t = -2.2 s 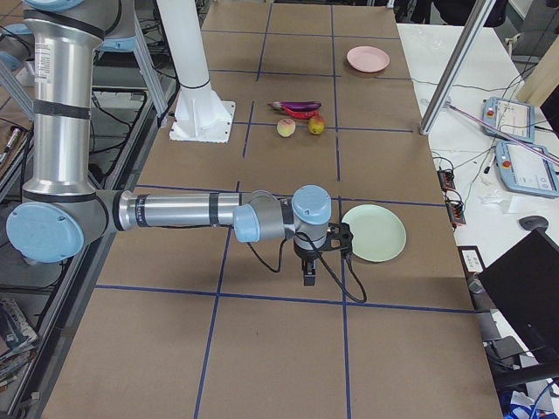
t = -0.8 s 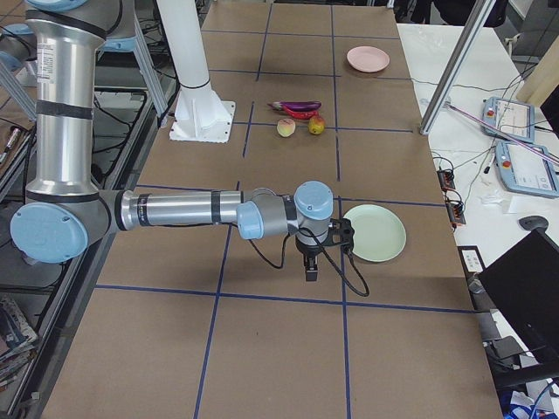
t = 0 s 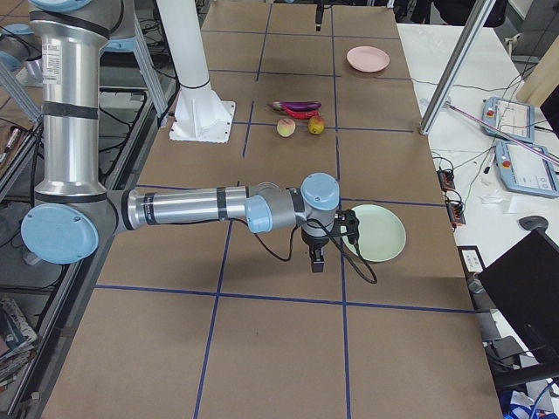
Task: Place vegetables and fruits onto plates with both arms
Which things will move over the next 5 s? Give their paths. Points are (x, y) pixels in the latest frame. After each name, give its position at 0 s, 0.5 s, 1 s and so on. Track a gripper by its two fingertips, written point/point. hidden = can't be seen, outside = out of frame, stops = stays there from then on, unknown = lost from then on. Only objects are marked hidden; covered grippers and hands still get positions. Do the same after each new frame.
purple eggplant: (297, 106) (297, 106) (297, 106) (297, 106) (297, 105) (301, 99) (318, 84) (335, 68) (348, 60) (361, 53) (367, 56)
robot's left gripper: (319, 24)/(317, 31) (310, 59)/(311, 67) (300, 82)/(302, 90) (297, 86)/(300, 95) (298, 95)/(301, 106) (299, 100)/(300, 108) (302, 99)/(303, 104) (334, 70)/(335, 73) (359, 52)/(360, 55) (365, 53)/(366, 57) (367, 40)/(369, 48)
robot's right gripper: (313, 240)/(316, 268) (313, 239)/(316, 267) (313, 239)/(316, 267) (313, 240)/(316, 267) (313, 239)/(316, 267) (313, 239)/(316, 267) (313, 239)/(316, 267) (313, 238)/(316, 266) (320, 225)/(324, 251) (332, 196)/(338, 220) (336, 153)/(340, 175)

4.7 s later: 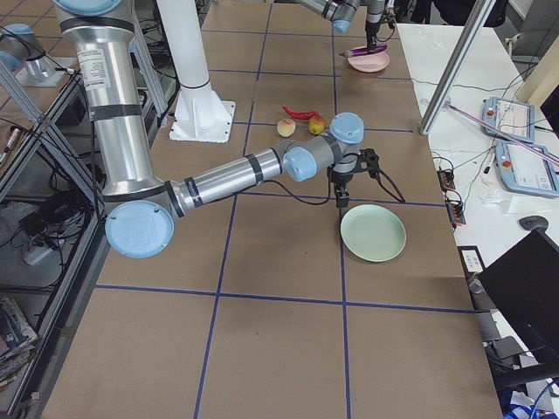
pale pink peach: (286, 127) (286, 127) (286, 127) (286, 127) (286, 127) (286, 127) (286, 127) (307, 142) (341, 165) (375, 188) (378, 216)
robot's left gripper: (367, 49)/(368, 54) (365, 36)/(367, 45) (358, 36)/(360, 44) (355, 42)/(357, 50) (353, 44)/(356, 52) (352, 45)/(355, 52) (351, 45)/(354, 53) (351, 45)/(355, 53) (350, 47)/(353, 55) (349, 49)/(352, 57) (347, 52)/(349, 60)
robot's right gripper: (334, 181)/(340, 204) (334, 136)/(336, 157) (310, 112)/(308, 131) (286, 113)/(285, 129) (287, 115)/(285, 129) (289, 120)/(288, 133) (288, 123)/(287, 135) (301, 116)/(301, 127) (344, 134)/(348, 146) (378, 177)/(386, 192) (378, 209)/(387, 224)

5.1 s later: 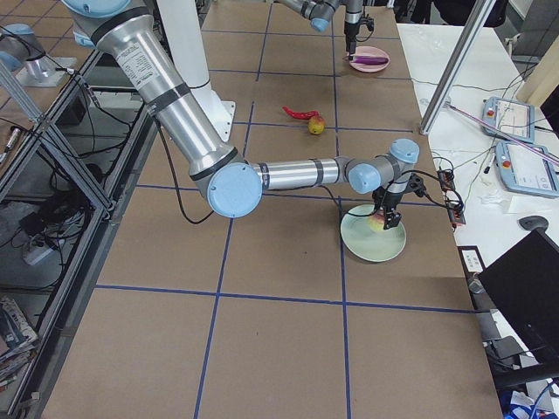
red chili pepper: (300, 114) (300, 114) (300, 114) (300, 114) (300, 114) (300, 114) (303, 112) (308, 108) (329, 91) (361, 61) (373, 54)
robot's left gripper: (347, 52)/(349, 61) (346, 54)/(349, 62) (340, 65)/(345, 73) (321, 81)/(327, 91) (296, 98)/(299, 109) (292, 108)/(294, 119) (293, 112)/(295, 121) (297, 114)/(297, 118) (322, 93)/(323, 96) (353, 64)/(355, 67) (366, 54)/(367, 57)
robot's right gripper: (376, 213)/(385, 228) (377, 206)/(389, 224) (383, 197)/(394, 218) (373, 186)/(384, 207) (365, 181)/(374, 202) (364, 181)/(373, 203) (364, 182)/(372, 203) (364, 182)/(372, 203) (357, 178)/(366, 198) (343, 154)/(349, 172) (334, 130)/(337, 148)

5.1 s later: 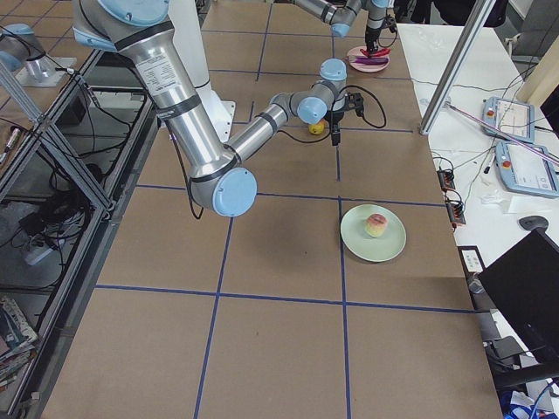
red chili pepper: (375, 53) (373, 58) (371, 64) stops
pale pink peach: (376, 225) (376, 225) (376, 225) (376, 225) (376, 225) (376, 225) (376, 225) (376, 225) (376, 228) (376, 234) (376, 238)
yellow-red pomegranate: (316, 125) (316, 125) (316, 125) (316, 125) (316, 125) (321, 125) (339, 126) (366, 152) (378, 185) (372, 209) (369, 212)
robot's right gripper: (332, 127)/(335, 145) (325, 118)/(328, 136) (321, 105)/(322, 120) (320, 105)/(321, 117) (317, 113)/(319, 124) (315, 117)/(317, 126) (328, 115)/(331, 124) (368, 139)/(377, 150) (376, 184)/(387, 199) (368, 202)/(379, 217) (363, 208)/(376, 224)

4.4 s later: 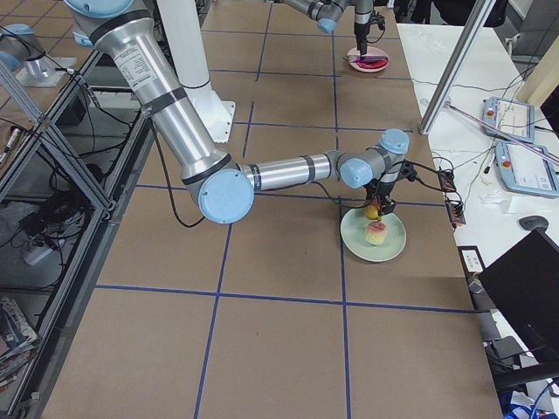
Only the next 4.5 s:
robot's left gripper: (358, 51)/(361, 60) (357, 51)/(360, 61) (356, 51)/(359, 60) (349, 34)/(349, 41) (338, 9)/(336, 17) outside/(318, 1) outside/(302, 0) stops
robot's right gripper: (369, 199)/(380, 214) (364, 209)/(375, 224) (368, 198)/(381, 217) (365, 205)/(376, 227) (342, 232)/(350, 257) (329, 244)/(334, 271) (320, 251)/(323, 279) (309, 253)/(312, 281) (302, 254)/(304, 282) (302, 253)/(304, 282)

